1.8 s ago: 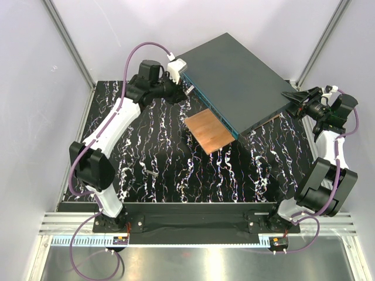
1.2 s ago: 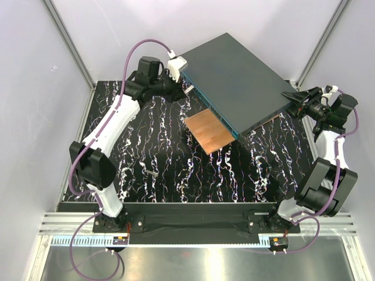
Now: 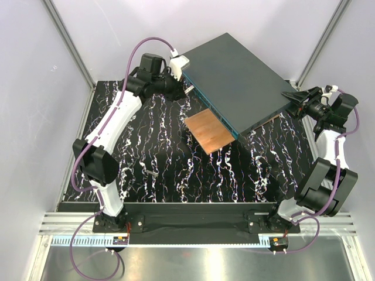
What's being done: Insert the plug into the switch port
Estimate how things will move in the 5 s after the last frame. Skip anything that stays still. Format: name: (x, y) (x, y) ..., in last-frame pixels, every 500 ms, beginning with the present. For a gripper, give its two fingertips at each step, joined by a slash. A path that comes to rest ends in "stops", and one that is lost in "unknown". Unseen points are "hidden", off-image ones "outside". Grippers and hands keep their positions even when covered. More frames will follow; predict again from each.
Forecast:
robot's left gripper: (184, 94)/(186, 96) (184, 93)/(186, 95) (184, 94)/(186, 95) (184, 94)/(186, 95) (184, 95)/(186, 96) (184, 95)/(186, 96) (184, 95)/(185, 96) (183, 95)/(184, 96) (182, 94)/(184, 95) (179, 101)/(181, 102) (179, 99)/(181, 101)
robot's right gripper: (282, 94)/(280, 102) (282, 93)/(280, 102) (282, 94)/(280, 102) (282, 94)/(280, 102) (282, 94)/(280, 102) (282, 93)/(280, 102) (282, 94)/(280, 102) (282, 94)/(279, 102) (282, 94)/(279, 102) (297, 85)/(300, 99) (245, 71)/(250, 76)

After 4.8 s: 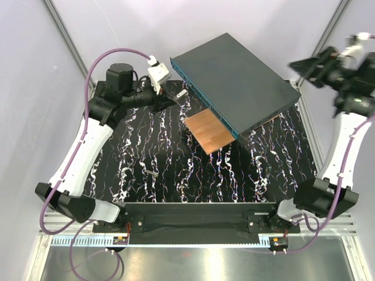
small silver transceiver plug: (180, 95) (190, 95) (190, 96) (189, 97) (187, 98) (185, 98) (186, 98) (183, 95) (175, 85) (175, 84) (180, 88)
robot's left gripper: (175, 100)/(177, 102) (186, 101)/(187, 103) (187, 103)/(188, 105) (185, 102)/(186, 104) (181, 102)/(183, 106) (182, 99)/(185, 104) (185, 100)/(186, 103) (177, 99)/(179, 101) (171, 89)/(173, 91) (171, 88)/(173, 90) (178, 93)/(180, 94)
robot's right gripper: (289, 64)/(298, 71) (202, 83)/(208, 88) (191, 84)/(195, 88) (187, 95)/(188, 97) (186, 97)/(186, 97) (185, 95)/(185, 95) (185, 95)/(185, 95) (197, 80)/(200, 88) (301, 70)/(303, 85) (288, 100)/(286, 117) (279, 95)/(278, 103)

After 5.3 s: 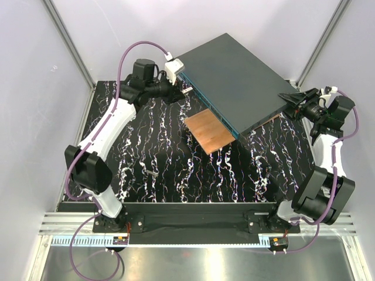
small silver transceiver plug: (186, 90) (186, 91) (187, 91) (187, 89) (188, 89) (189, 88) (192, 87) stops
robot's left gripper: (183, 95)/(185, 96) (184, 96)/(185, 97) (184, 96)/(186, 98) (186, 93)/(187, 95) (186, 94)/(188, 95) (187, 91)/(189, 92) (190, 91)/(192, 92) (191, 90)/(195, 93) (174, 97)/(175, 98) (183, 94)/(183, 94) (188, 90)/(188, 90)

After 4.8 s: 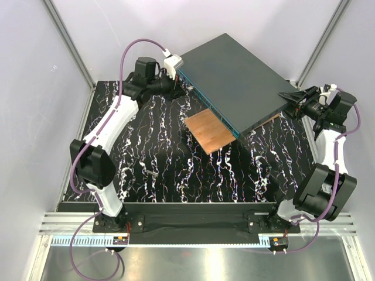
robot's left gripper: (186, 93)/(186, 93) (191, 89)/(191, 89) (192, 87)/(192, 87) (192, 87)/(192, 87) (192, 87)/(192, 87) (191, 87)/(191, 87) (141, 111)/(145, 115) (146, 168)/(146, 174) (157, 167)/(155, 173) stops
robot's right gripper: (279, 94)/(278, 103) (279, 94)/(277, 103) (279, 94)/(278, 103) (279, 94)/(277, 103) (279, 94)/(278, 103) (279, 94)/(277, 103) (280, 95)/(281, 110) (284, 110)/(293, 122) (283, 111)/(293, 120) (282, 108)/(291, 116) (270, 107)/(279, 113)

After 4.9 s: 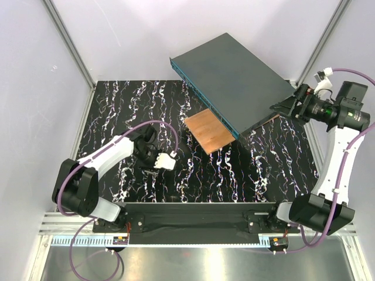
small silver transceiver plug: (152, 173) (152, 173) hidden (156, 159) (162, 170) (163, 173) (163, 174) (163, 174) (162, 172) (163, 158) (175, 120)
robot's left gripper: (157, 165)/(154, 172) (158, 168)/(156, 175) (157, 172)/(157, 173) (160, 161)/(160, 161) (166, 175)/(165, 175) (166, 178)/(166, 179) (166, 179)/(166, 180) (166, 179)/(166, 180) (166, 179)/(166, 179) (164, 171)/(160, 178) (149, 126)/(155, 141)
robot's right gripper: (271, 107)/(280, 113) (265, 104)/(276, 109) (262, 103)/(272, 106) (236, 101)/(243, 101) (175, 139)/(179, 138) (160, 158)/(163, 157) (157, 166)/(160, 166) (158, 168)/(159, 168) (158, 170)/(158, 170) (158, 153)/(158, 153) (181, 106)/(181, 106)

